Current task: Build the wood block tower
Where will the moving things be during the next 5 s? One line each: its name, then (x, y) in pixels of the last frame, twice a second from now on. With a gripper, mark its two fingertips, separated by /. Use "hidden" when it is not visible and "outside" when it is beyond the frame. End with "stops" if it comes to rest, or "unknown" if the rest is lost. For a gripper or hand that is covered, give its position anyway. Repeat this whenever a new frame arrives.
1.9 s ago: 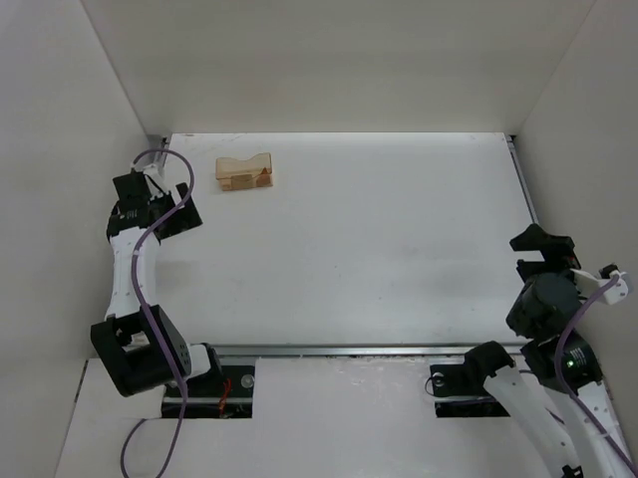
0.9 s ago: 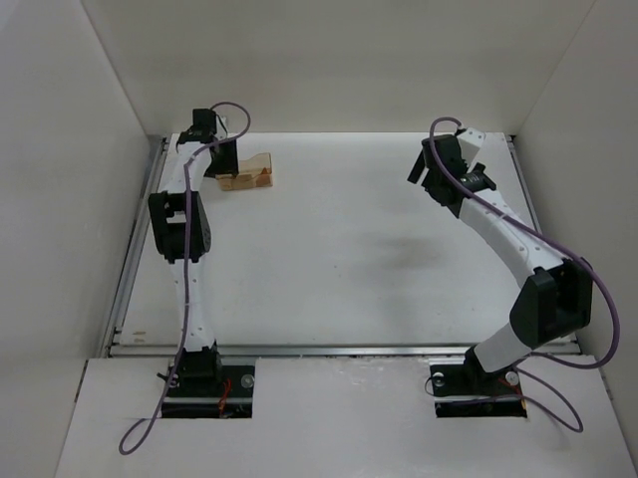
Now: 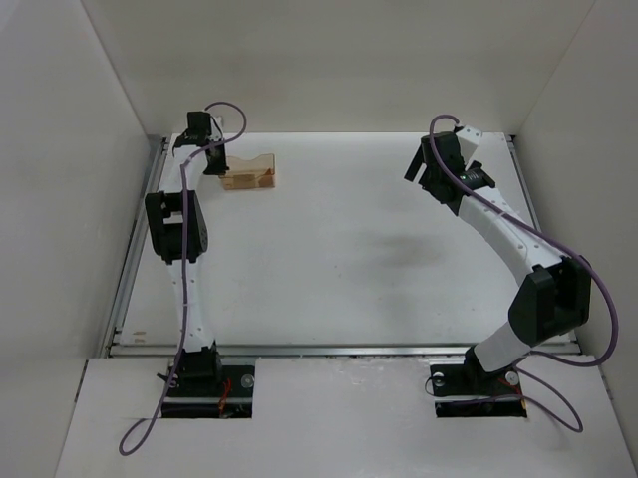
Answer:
translucent amber plastic box: (247, 172) (268, 165) (289, 174) (296, 182) (293, 173) (282, 175) (228, 184) (238, 190) (241, 195) (240, 198) (239, 200)
rectangular wood block: (244, 181) hidden (292, 194) hidden hidden (317, 202) (317, 202) (317, 202) (318, 203) (325, 207) (337, 223)
light wood cube: (266, 181) hidden hidden hidden hidden (309, 216) stops
red-brown triangular block: (268, 173) hidden hidden (295, 209) hidden (297, 211) stops
robot's left gripper: (223, 173)/(225, 173) (264, 149)/(266, 150) (296, 165)/(296, 166) (304, 174)/(304, 174) (302, 172)/(302, 172) (258, 148)/(259, 149) (192, 190)/(193, 190) (217, 190)/(218, 191) (206, 203)/(222, 204) (206, 205)/(223, 205) (208, 211)/(226, 211)
robot's right gripper: (419, 172)/(452, 187) (423, 172)/(456, 189) (431, 179)/(464, 197) (431, 178)/(463, 197) (431, 179)/(462, 197) (417, 181)/(449, 196) (351, 172)/(382, 170) (314, 197)/(338, 185) (303, 204)/(324, 191) (312, 201)/(320, 197) (327, 223)/(338, 217)

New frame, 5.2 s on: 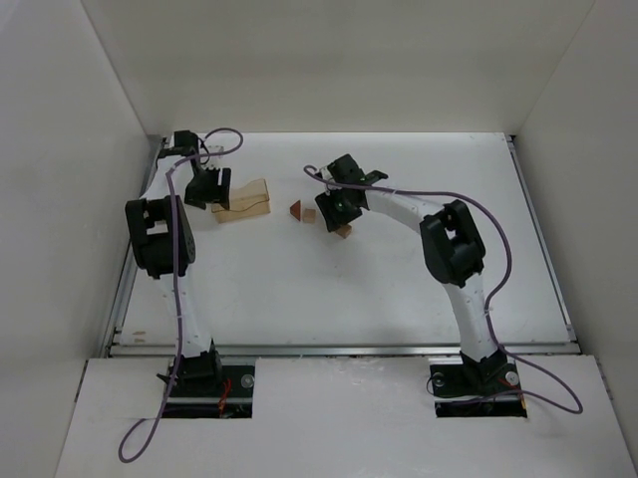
rectangular wood block: (341, 228) (339, 233) (338, 233) (337, 231) (335, 230) (334, 210) (327, 219) (330, 216) (330, 215) (324, 214) (322, 220)
robot's left gripper: (208, 208)/(229, 208) (221, 186)/(244, 192) (236, 188)/(257, 197) (242, 191)/(263, 201) (253, 196)/(271, 208) (283, 182)/(288, 207) (325, 187)/(321, 213) (328, 205)/(321, 230) (330, 211)/(327, 223) (319, 213)/(319, 222) (323, 211)/(326, 219)
robot's right gripper: (329, 230)/(342, 223) (335, 235)/(343, 230) (339, 244)/(350, 236) (340, 242)/(349, 236) (336, 236)/(344, 231) (336, 219)/(342, 210) (329, 228)/(334, 217) (332, 225)/(337, 214) (330, 224)/(335, 213) (344, 229)/(366, 206) (403, 216)/(441, 211)

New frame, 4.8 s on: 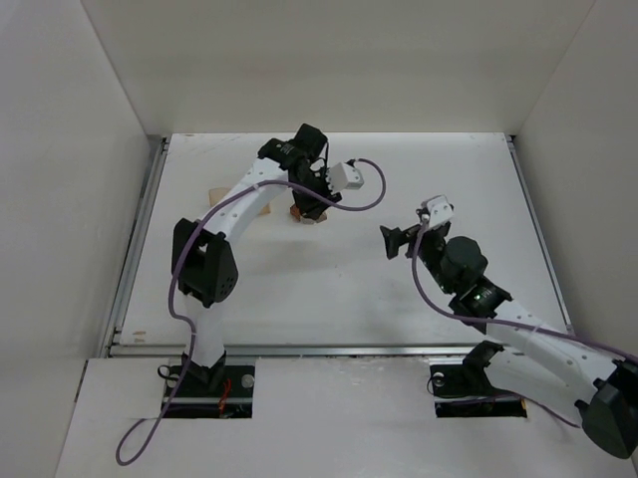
rectangular wood block: (317, 214) (331, 230) (335, 244) hidden (334, 248) stops
light wood cube: (309, 216) hidden hidden hidden hidden (309, 216) hidden hidden hidden hidden (332, 186)
robot's left gripper: (316, 210)/(318, 218) (334, 233)/(335, 242) (335, 245)/(335, 253) (335, 243)/(334, 259) (343, 219)/(343, 252) (279, 157)/(305, 184) (224, 161)/(257, 166) (214, 157)/(244, 160) (177, 121)/(216, 130) (180, 138)/(215, 147) (237, 151)/(264, 169)
robot's right gripper: (381, 224)/(416, 209) (426, 212)/(466, 215) (428, 216)/(468, 218) (426, 217)/(466, 219) (416, 218)/(455, 217) (364, 161)/(401, 152) (309, 203)/(328, 191) (303, 229)/(320, 215) (304, 220)/(320, 207) (303, 221)/(312, 213) (325, 206)/(336, 195)

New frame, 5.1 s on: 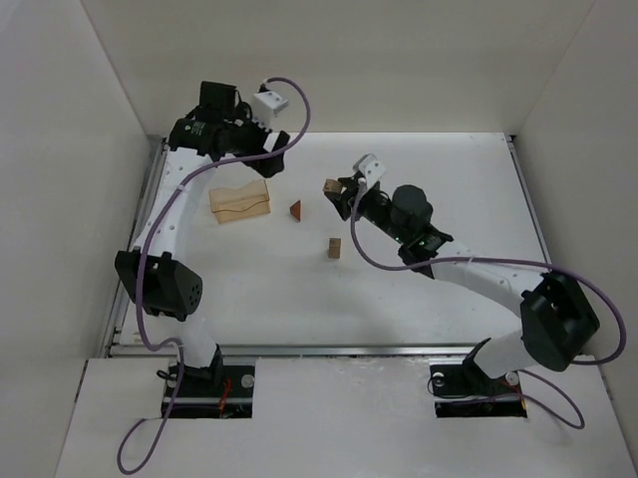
light wood cube: (332, 186) (341, 189) (343, 194) (338, 201) (333, 206) (337, 218) (337, 214) hidden hidden hidden hidden
robot's left gripper: (259, 147)/(284, 167) (317, 162)/(337, 186) (326, 175)/(340, 197) (318, 173)/(319, 193) (329, 186)/(328, 208) (338, 207)/(335, 226) (337, 207)/(337, 222) (343, 205)/(347, 212) (339, 211)/(343, 216) (338, 211)/(341, 214) (332, 204)/(335, 206)
robot's right gripper: (325, 192)/(337, 181) (335, 192)/(347, 179) (333, 199)/(344, 185) (328, 210)/(336, 192) (325, 213)/(331, 194) (330, 228)/(333, 210) (333, 221)/(338, 203) (334, 217)/(341, 201) (334, 217)/(341, 201) (332, 217)/(339, 201) (326, 210)/(336, 195)

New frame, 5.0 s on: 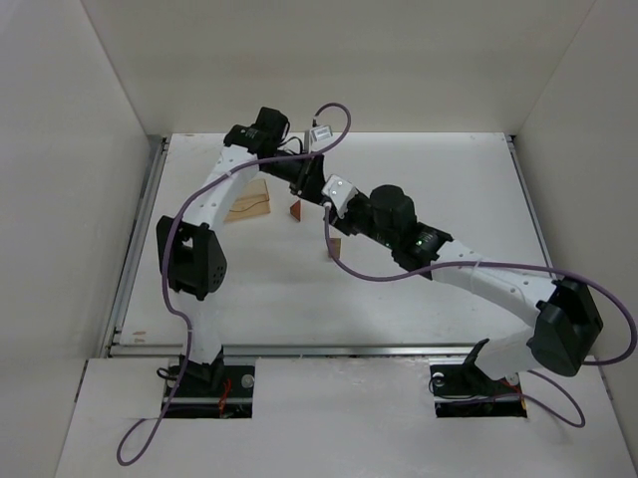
light wood cube: hidden (319, 186) (323, 172) (327, 159) (330, 159) (331, 160) (331, 160) (330, 162) (331, 173) (335, 201) (338, 228)
robot's left gripper: (332, 204)/(335, 206) (318, 187)/(320, 187) (319, 166)/(322, 163) (328, 163)/(329, 157) (330, 163)/(331, 157) (330, 165)/(331, 159) (330, 165)/(331, 159) (329, 165)/(330, 159) (327, 179)/(331, 166) (296, 185)/(306, 172) (271, 188)/(292, 183)
robot's right gripper: (326, 210)/(336, 195) (318, 204)/(343, 181) (332, 185)/(360, 172) (323, 190)/(349, 177) (323, 178)/(346, 167) (320, 173)/(340, 164) (327, 165)/(339, 160) (324, 166)/(334, 161) (326, 180)/(334, 172) (336, 203)/(338, 192) (340, 236)/(340, 225)

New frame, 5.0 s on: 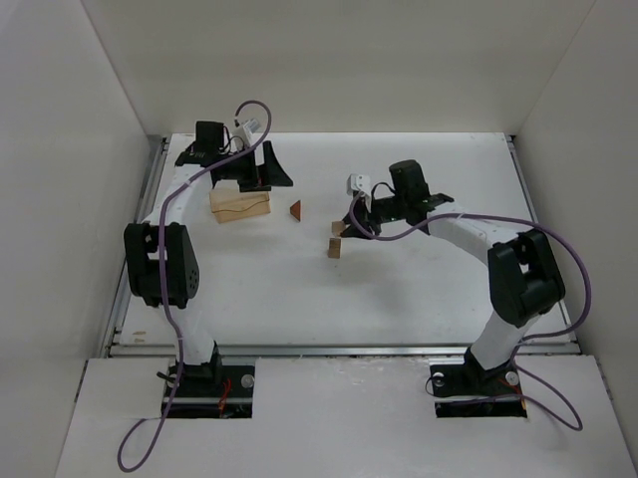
robot's right gripper: (340, 234)/(340, 224) (337, 243)/(338, 233) (333, 235)/(334, 225) (330, 240)/(331, 230) (331, 243)/(333, 233) (331, 243)/(333, 234) (333, 246)/(336, 237) (334, 245)/(337, 236) (334, 245)/(337, 236) (334, 250)/(339, 231) (335, 243)/(344, 214)

